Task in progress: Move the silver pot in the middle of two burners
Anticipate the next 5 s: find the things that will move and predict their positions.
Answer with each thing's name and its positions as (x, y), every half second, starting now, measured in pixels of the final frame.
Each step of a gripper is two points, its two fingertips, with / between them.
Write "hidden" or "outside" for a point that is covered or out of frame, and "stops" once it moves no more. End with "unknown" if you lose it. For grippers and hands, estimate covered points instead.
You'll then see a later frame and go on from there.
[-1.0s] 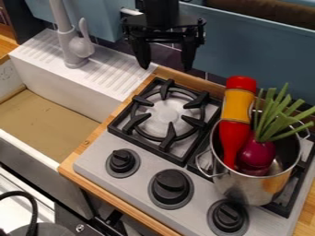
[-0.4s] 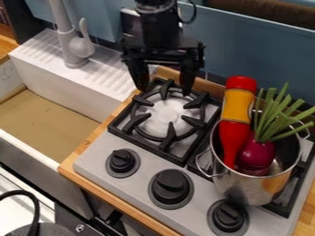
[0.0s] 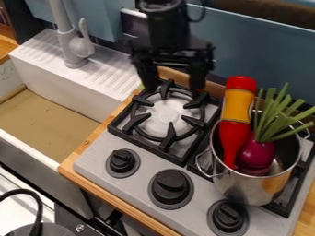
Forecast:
silver pot: (254, 161) (254, 161) (254, 161) (254, 161) (254, 161) (249, 161) (243, 162) (238, 155) (232, 144) (226, 132) (218, 114)
red and yellow ketchup bottle: (236, 117) (236, 117) (240, 119) (242, 121) (245, 123) (241, 123) (236, 122) (232, 115) (226, 104) (221, 93) (212, 77)
purple beet with green stalks: (266, 134) (266, 134) (267, 135) (270, 134) (273, 134) (267, 136) (260, 139) (254, 132) (248, 120) (242, 108) (233, 89)
black robot gripper: (152, 91)/(195, 95) (160, 110)/(204, 117) (168, 124)/(213, 134) (170, 129)/(217, 143) (171, 133)/(221, 151) (182, 140)/(215, 153) (194, 147)/(210, 155) (196, 143)/(205, 149) (193, 133)/(201, 139) (190, 123)/(197, 128) (184, 105)/(190, 109)

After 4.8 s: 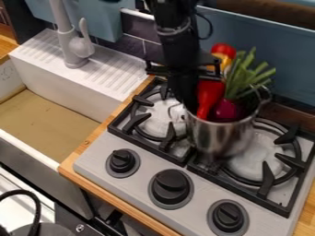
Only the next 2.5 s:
silver pot: (221, 117) (214, 108) (205, 105) stops
red and yellow ketchup bottle: (215, 79) (208, 72) (200, 68) (203, 67) stops
purple beet with green stalks: (236, 91) (228, 85) (220, 82) (222, 81) stops
black robot gripper: (187, 108)/(192, 113) (180, 100)/(186, 104) (171, 96)/(178, 100) (164, 90)/(179, 95) (154, 83)/(179, 88) (143, 77)/(180, 80)

